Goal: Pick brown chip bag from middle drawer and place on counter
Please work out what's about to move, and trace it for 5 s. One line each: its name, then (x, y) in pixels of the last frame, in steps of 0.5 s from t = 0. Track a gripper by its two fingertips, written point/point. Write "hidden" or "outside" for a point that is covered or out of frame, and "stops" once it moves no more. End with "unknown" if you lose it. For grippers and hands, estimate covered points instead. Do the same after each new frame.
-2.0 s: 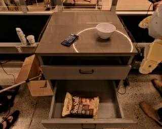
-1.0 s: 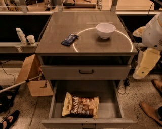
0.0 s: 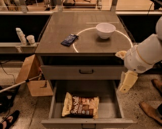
robot gripper: (120, 92)/(116, 54) (112, 100)/(111, 61) (106, 106)/(106, 67) (105, 106)/(106, 67) (102, 104)/(104, 70) (100, 104)/(102, 72) (98, 105)/(101, 76) (96, 107)/(99, 79) (95, 109)/(97, 81) (93, 110)/(95, 82) (90, 112)/(91, 84)

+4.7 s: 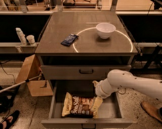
robot gripper: (92, 110)/(93, 82) (89, 113)/(89, 85) (87, 114)/(87, 87) (85, 115)/(85, 88) (84, 116)/(84, 90) (82, 116)/(83, 90) (80, 116)/(83, 91) (80, 116)/(82, 92) (80, 117)/(82, 92) (81, 116)/(83, 93) (82, 115)/(84, 95)

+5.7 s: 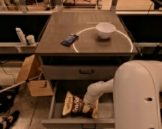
brown chip bag: (80, 105) (80, 105) (80, 105) (80, 103) (79, 102) (81, 97) (82, 92) (82, 83) (82, 77) (82, 73) (83, 70)
robot gripper: (84, 112)/(85, 98) (84, 111)/(85, 99) (84, 110)/(85, 100) (84, 108)/(85, 97) (84, 106)/(85, 95) (86, 102)/(87, 91) (87, 98)/(88, 85) (87, 88)/(88, 75) (87, 83)/(89, 69) (88, 79)/(89, 65) (88, 75)/(89, 61)

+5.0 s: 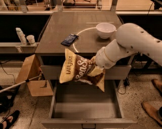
brown chip bag: (83, 70) (86, 59) (90, 48) (87, 44) (83, 40) (80, 42) (79, 40) (79, 34) (79, 30) (80, 32) (81, 32)
robot gripper: (88, 75)/(89, 61) (92, 65)/(94, 51) (96, 55)/(98, 40) (93, 52)/(95, 37) (90, 48)/(92, 34) (86, 49)/(89, 35) (84, 47)/(87, 33) (84, 41)/(86, 27) (83, 37)/(86, 24) (84, 38)/(86, 25) (84, 39)/(86, 26)

